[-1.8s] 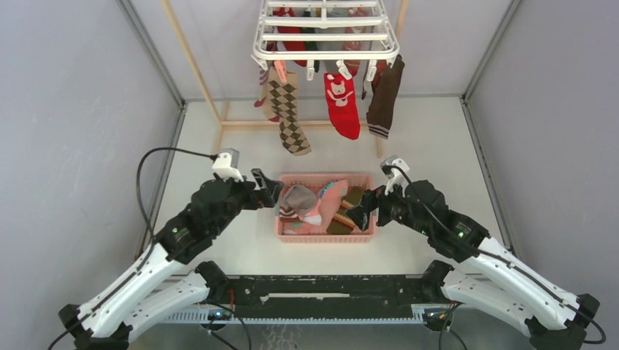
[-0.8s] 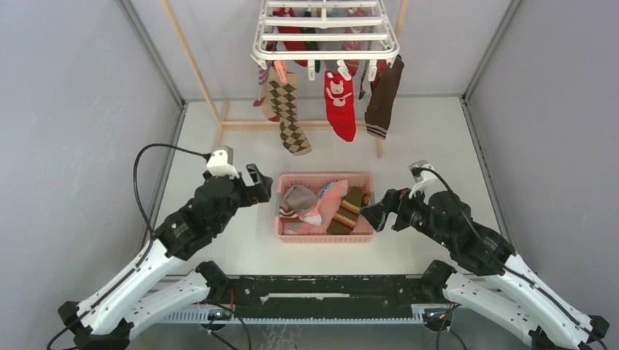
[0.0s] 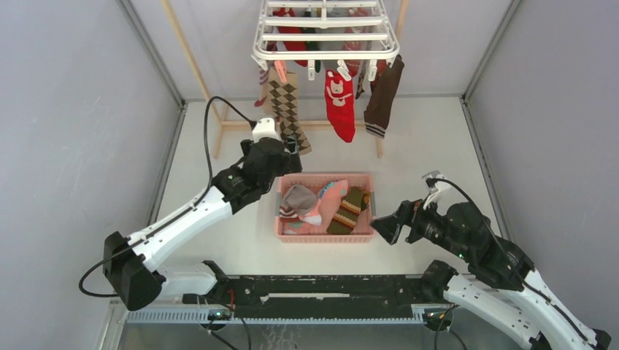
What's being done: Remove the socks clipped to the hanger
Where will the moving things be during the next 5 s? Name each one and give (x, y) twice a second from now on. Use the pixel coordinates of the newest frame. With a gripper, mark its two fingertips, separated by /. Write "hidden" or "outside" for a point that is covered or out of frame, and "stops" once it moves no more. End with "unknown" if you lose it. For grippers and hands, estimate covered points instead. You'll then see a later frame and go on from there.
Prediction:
beige argyle sock: (287, 113) (287, 113) (287, 113) (287, 113) (287, 113) (287, 113) (285, 113) (284, 117) (313, 111) (293, 112) (287, 112)
robot's left gripper: (268, 158)/(296, 155) (271, 156)/(299, 152) (262, 176)/(288, 172) (256, 176)/(282, 173) (246, 180)/(273, 176) (245, 178)/(271, 173) (242, 168)/(268, 162) stops
robot's right gripper: (371, 222)/(392, 215) (366, 225)/(385, 216) (339, 213)/(357, 206) (309, 187)/(328, 179) (299, 160)/(320, 150) (288, 143)/(308, 132) (286, 140)/(297, 133) (292, 139)/(292, 139) (333, 137)/(347, 131) (385, 121)/(401, 121) (397, 107)/(409, 109)

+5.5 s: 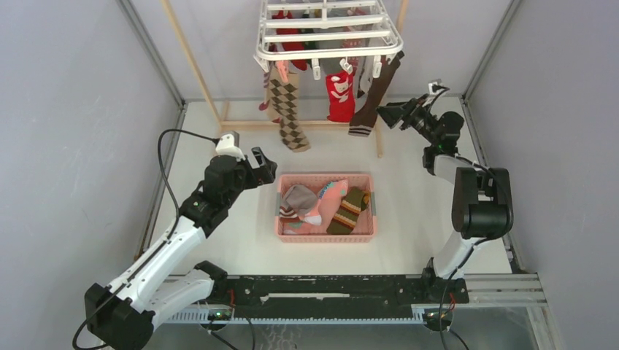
white clip hanger: (328, 31) (321, 31) (313, 33) (299, 34) (288, 35) (284, 36) (284, 36) (288, 36) (293, 34) (289, 32) (286, 32)
beige argyle sock: (288, 111) (283, 108) (271, 102) (251, 90) (237, 88) (227, 91) (230, 91) (231, 95) (240, 101) (237, 99) (233, 97)
red bear sock: (340, 97) (330, 103) (312, 107) (288, 100) (270, 97) (261, 101) (261, 102) (267, 104) (277, 106) stops
brown sock with striped cuff: (374, 97) (365, 104) (340, 114) (299, 125) (275, 129) (270, 132) (274, 132) (284, 129) (295, 122) (292, 120) (285, 121)
black, red and yellow argyle sock: (381, 75) (375, 78) (370, 88) (354, 99) (339, 104) (333, 105) (332, 104) (336, 103) (347, 100) (345, 100) (337, 103)
white sock: hidden hidden (378, 70) (365, 78) (351, 85) (347, 85) (347, 87) (352, 84) (360, 74) (358, 72) (353, 75)
brown and yellow argyle sock: hidden hidden (379, 53) (370, 63) (362, 74) (360, 79) (360, 79) (363, 75) (369, 64) (367, 66) (363, 69)
robot's left gripper: (249, 169)/(274, 164) (249, 168)/(274, 163) (247, 166)/(271, 161) (248, 169)/(271, 166) (256, 171)/(278, 169) (261, 161)/(282, 161) (274, 160)/(278, 161) (275, 160)/(275, 160) (270, 151)/(270, 151) (264, 151)/(264, 151) (256, 153)/(256, 153)
robot's right gripper: (376, 107)/(387, 103) (353, 116)/(359, 111) (321, 127)/(321, 127) (278, 129)/(278, 129) (250, 136)/(250, 136) (248, 141)/(248, 141) (254, 142)/(254, 142) (266, 147)/(269, 144) (288, 156)/(299, 146) (327, 153)/(340, 147) (354, 116)/(365, 113)

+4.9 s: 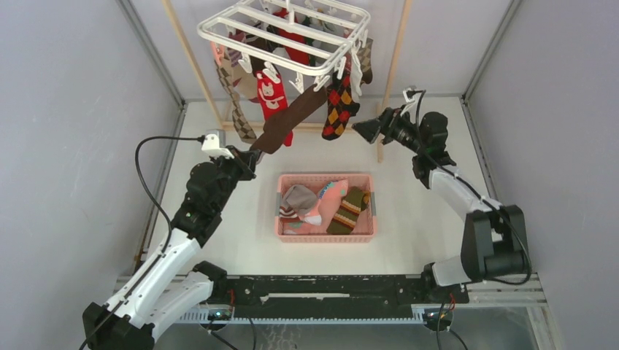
white clip hanger: (287, 32) (284, 32) (283, 32) (280, 32) (274, 31) stops
beige argyle sock: (234, 98) (229, 97) (228, 96) (223, 94) (215, 89) (212, 85) (210, 78) (216, 58) (214, 58) (213, 70) (214, 70)
red bear sock: (274, 104) (271, 102) (268, 103) (262, 102) (251, 99) (238, 95) (226, 97) (231, 89) (229, 90) (230, 95) (230, 96)
brown sock with striped cuff: (286, 121) (283, 122) (283, 123) (283, 122) (282, 121) (270, 122) (257, 127) (255, 120) (258, 120) (261, 119) (264, 119)
black, red and yellow argyle sock: (339, 103) (333, 102) (332, 106) (315, 115) (299, 122) (291, 126) (270, 129) (270, 133) (275, 131) (278, 127) (281, 124)
white sock: (355, 74) (349, 76) (347, 75) (345, 81) (338, 91) (333, 95) (324, 97) (317, 100) (314, 100) (317, 98) (320, 98)
brown and yellow argyle sock: (364, 68) (361, 72) (360, 72) (360, 75) (352, 82) (352, 88) (347, 96) (346, 106) (346, 104) (347, 99) (349, 99)
robot's left gripper: (256, 151)/(256, 151) (256, 155)/(256, 155) (257, 157)/(257, 157) (255, 160)/(257, 160) (237, 166)/(253, 162) (228, 144)/(245, 140) (229, 134)/(246, 130) (241, 158)/(257, 155) (249, 159)/(263, 157) (260, 156)/(274, 156) (263, 153)/(277, 154)
robot's right gripper: (353, 125)/(366, 122) (348, 106)/(360, 99) (325, 114)/(334, 106) (316, 123)/(316, 123) (287, 136)/(287, 136) (280, 139)/(280, 139) (261, 142)/(261, 142) (261, 148)/(261, 148) (274, 144)/(274, 144) stops

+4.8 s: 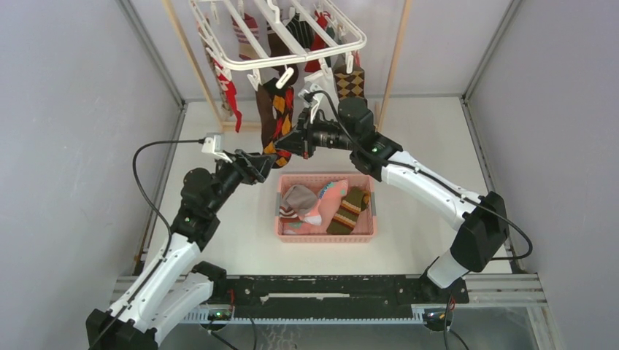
black, red and yellow argyle sock: (280, 124) (281, 126) (281, 127) (282, 130) (284, 132) (285, 135) (287, 137) stops
robot's left gripper: (261, 154)/(275, 154) (274, 152)/(278, 153) (278, 154)/(278, 154) (280, 159)/(280, 159) (281, 163)/(281, 163) (282, 166)/(282, 167) stops
robot's right gripper: (275, 143)/(275, 143) (275, 143)/(275, 143) (276, 143)/(276, 143) (286, 138)/(292, 133) (303, 101)/(307, 96) (293, 86)/(294, 82) (282, 80)/(284, 76) (280, 79)/(283, 76) (279, 77)/(281, 75) (280, 74)/(283, 72) (284, 73)/(284, 72)

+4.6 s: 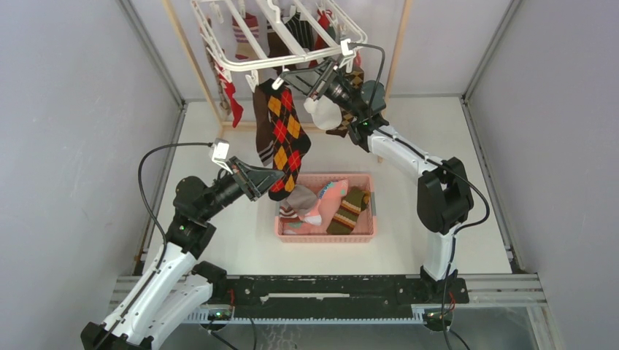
black, red and yellow argyle sock: (287, 140) (286, 141) (284, 161) (282, 189) (284, 194) (300, 186) (319, 180) (334, 185) (348, 190) stops
robot's left gripper: (283, 171)/(283, 171) (283, 171)/(283, 171) (280, 174)/(280, 174) (280, 180)/(280, 180) (281, 181)/(281, 182) (289, 167)/(290, 168) (325, 167)/(326, 167) (344, 177)/(349, 178) (339, 197)/(346, 198) (326, 215)/(337, 218) (295, 228)/(316, 236)
robot's right gripper: (281, 73)/(283, 72) (284, 73)/(284, 72) (286, 73)/(287, 73) (287, 74)/(288, 74) (292, 91)/(295, 91) (321, 124)/(327, 122) (358, 178)/(373, 174) (367, 203)/(381, 199) (372, 214)/(387, 209) (371, 227)/(386, 221) (360, 225)/(378, 221)

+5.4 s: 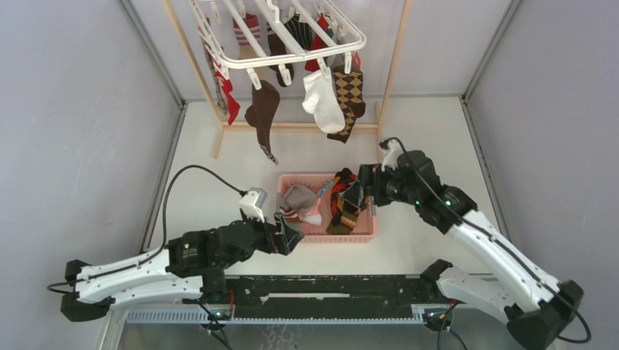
black, red and yellow argyle sock: (348, 191) (348, 193) (343, 203) (338, 212) stops
robot's left gripper: (279, 228)/(302, 233) (267, 213)/(292, 213) (277, 210)/(302, 212) (282, 203)/(307, 205) (277, 192)/(303, 193) (265, 197)/(290, 198) (266, 198)/(291, 199) (268, 198)/(293, 199) stops
robot's right gripper: (344, 196)/(366, 192) (328, 177)/(351, 172) (322, 213)/(343, 206) (315, 217)/(337, 208) (303, 198)/(325, 188) (301, 215)/(312, 210) (297, 213)/(314, 204) (307, 224)/(324, 214) (305, 223)/(324, 212) (304, 215)/(326, 202) (331, 171)/(353, 166)

